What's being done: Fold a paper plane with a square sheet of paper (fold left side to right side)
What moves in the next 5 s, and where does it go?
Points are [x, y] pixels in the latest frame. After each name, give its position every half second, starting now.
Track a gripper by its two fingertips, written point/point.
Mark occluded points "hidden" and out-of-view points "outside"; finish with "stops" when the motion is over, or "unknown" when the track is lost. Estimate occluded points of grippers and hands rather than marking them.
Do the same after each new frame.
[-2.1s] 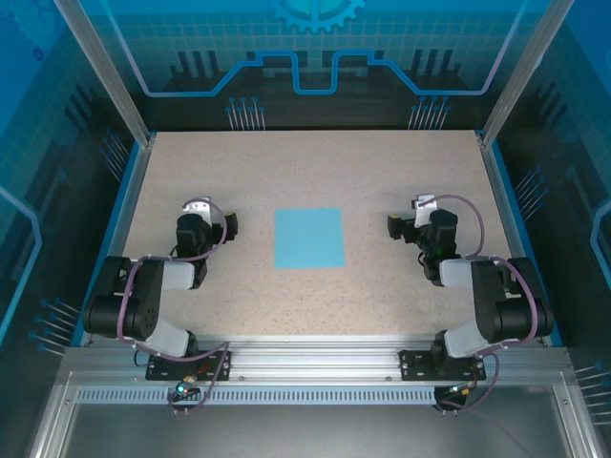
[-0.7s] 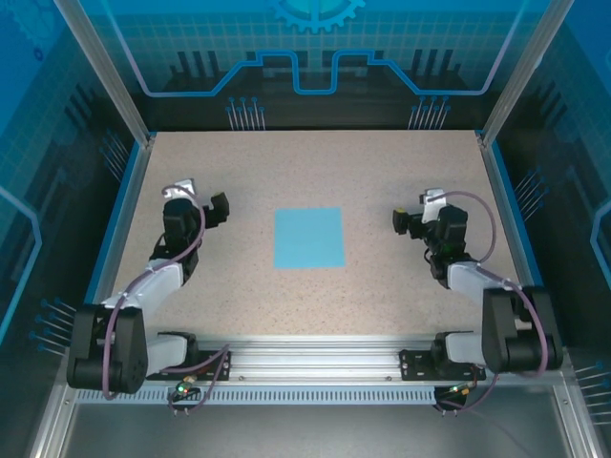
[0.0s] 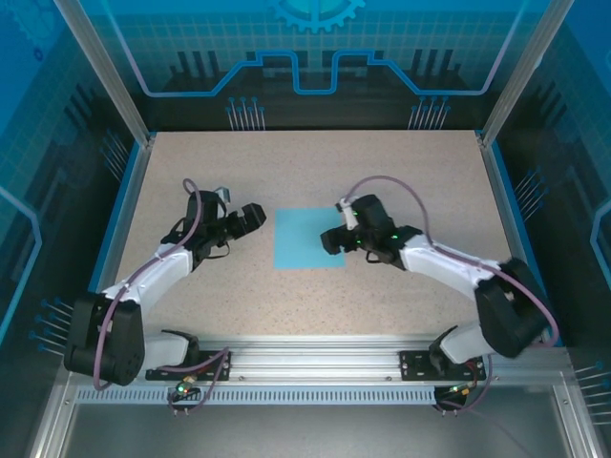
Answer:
light blue square paper: [308, 238] [308, 238] [311, 243] [316, 251] [317, 251] [317, 251] [317, 251] [317, 250] [316, 250] [314, 248] [316, 241]
robot's left gripper: [236, 227]/[261, 215] [240, 231]/[263, 217] [239, 233]/[263, 218] [241, 236]/[264, 221] [268, 248]/[286, 237] [283, 260]/[296, 252] [289, 264]/[302, 257] [290, 267]/[303, 259] [290, 266]/[304, 259] [291, 266]/[305, 258] [283, 243]/[300, 235]
robot's right gripper: [327, 236]/[354, 225] [302, 236]/[322, 226] [305, 244]/[325, 234] [311, 255]/[332, 245] [317, 241]/[347, 230] [333, 230]/[364, 225] [327, 230]/[357, 227] [325, 232]/[355, 229] [318, 238]/[347, 233] [318, 244]/[333, 242] [317, 237]/[324, 236]

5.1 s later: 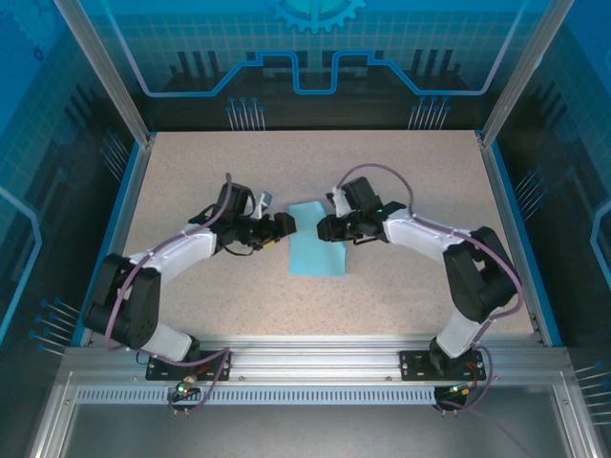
light blue square paper: [316, 240] [337, 211] [336, 202] [332, 207] [331, 217] [328, 230] [319, 247] [315, 249] [317, 249] [322, 249] [324, 250]
robot's left gripper: [279, 238]/[296, 230] [274, 197]/[286, 195] [296, 186]/[300, 198] [305, 196]/[306, 201] [304, 206]/[305, 206] [305, 229]/[305, 229] [297, 242]/[297, 242] [292, 246]/[292, 246] [293, 245]/[298, 244] [306, 246]/[316, 242] [311, 246]/[316, 245]
robot's right gripper: [319, 233]/[326, 233] [338, 201]/[342, 200] [338, 199]/[340, 196] [339, 201]/[341, 197] [347, 203]/[356, 194] [357, 217]/[376, 215] [354, 240]/[362, 242] [342, 254]/[343, 254] [342, 258]/[343, 258] [342, 258]/[343, 258] [341, 253]/[342, 254]

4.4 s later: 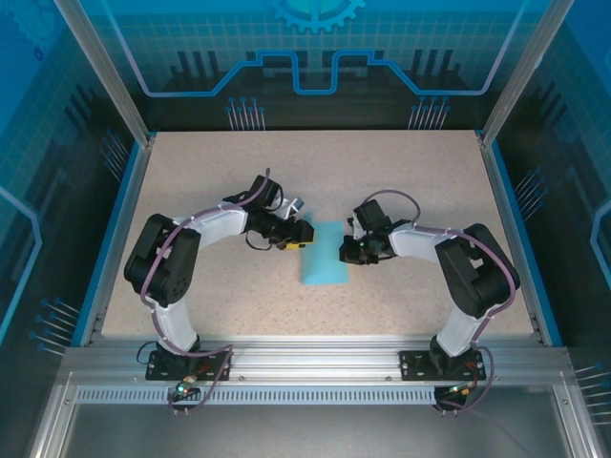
robot's left gripper: [304, 245]/[315, 242] [310, 246]/[317, 244] [313, 245]/[314, 244] [314, 245]/[314, 245] [314, 245]/[314, 245] [305, 246]/[315, 243] [306, 249]/[318, 245] [309, 254]/[321, 251] stops
robot's right gripper: [342, 258]/[343, 258] [341, 256]/[343, 257] [335, 237]/[344, 239] [324, 239]/[336, 243] [322, 241]/[324, 242] [332, 242]/[333, 243] [338, 248]/[339, 248] [340, 249]/[342, 249] [340, 247]/[350, 249] [358, 239]/[387, 247] [370, 238]/[399, 248]

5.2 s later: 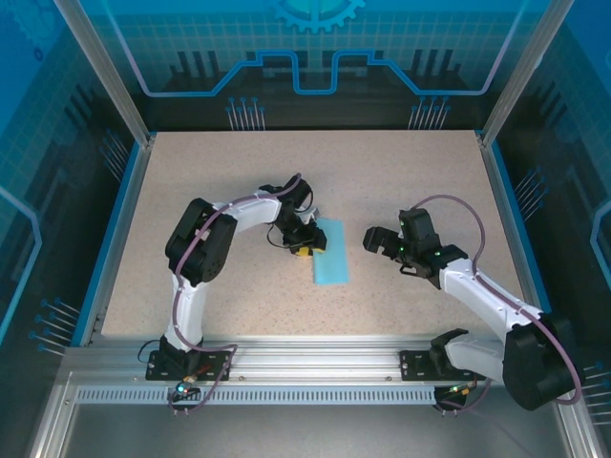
robot's left gripper: [312, 255]/[323, 253] [312, 255]/[323, 253] [312, 255]/[323, 253] [312, 255]/[323, 253] [312, 256]/[323, 253] [312, 256]/[323, 253] [312, 256]/[323, 253] [312, 256]/[323, 253] [306, 254]/[322, 253] [317, 240]/[324, 239] [324, 254]/[328, 254]
robot's right gripper: [370, 238]/[400, 248] [370, 238]/[400, 248] [369, 240]/[398, 250] [362, 247]/[390, 257] [358, 249]/[379, 256] [349, 252]/[352, 253] [340, 255]/[341, 256] stops

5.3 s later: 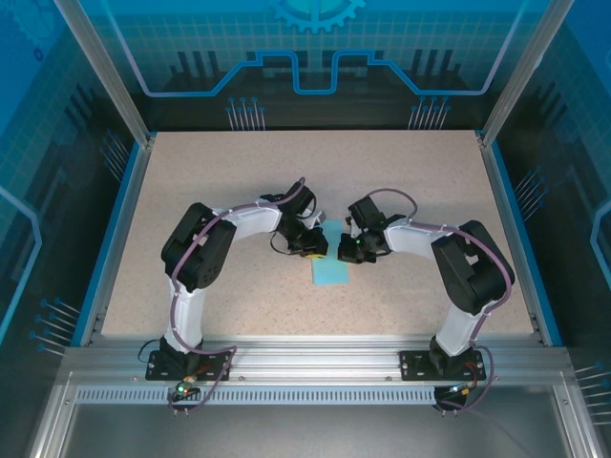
robot's left gripper: [321, 256]/[325, 256] [316, 257]/[319, 256] [310, 257]/[313, 256] [305, 252]/[308, 251] [320, 256]/[323, 255] [318, 259]/[321, 258] [318, 259]/[321, 259] [318, 259]/[321, 259] [318, 259]/[322, 259] [315, 266]/[319, 266] [313, 277]/[318, 277]
robot's right gripper: [341, 259]/[342, 259] [341, 259]/[342, 259] [342, 259]/[342, 259] [341, 259]/[342, 259] [341, 259]/[342, 259] [341, 258]/[341, 258] [337, 250]/[337, 250] [326, 241]/[326, 241] stops

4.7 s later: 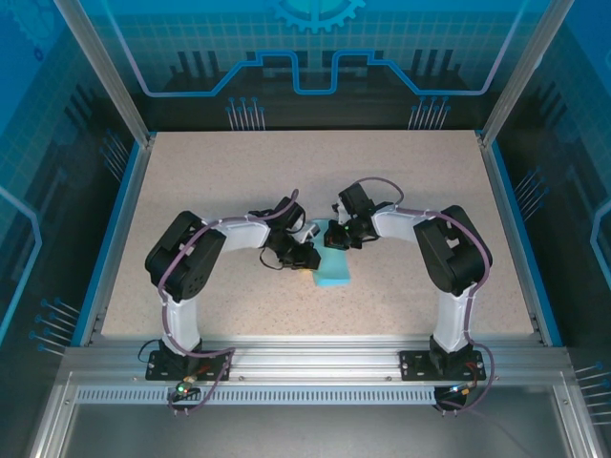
robot's left gripper: [314, 270]/[318, 270] [312, 277]/[317, 277] [317, 274]/[321, 274] [317, 278]/[320, 278] [317, 288]/[321, 288] [316, 290]/[319, 291] [316, 255]/[319, 255] stops
robot's right gripper: [327, 245]/[327, 245] [327, 245]/[327, 245] [327, 245]/[327, 245] [327, 245]/[327, 246] [327, 245]/[327, 246] [327, 245]/[327, 246] [327, 246]/[327, 246] [328, 245]/[328, 245] [328, 245]/[328, 245] [328, 240]/[331, 240] [335, 263]/[336, 263]

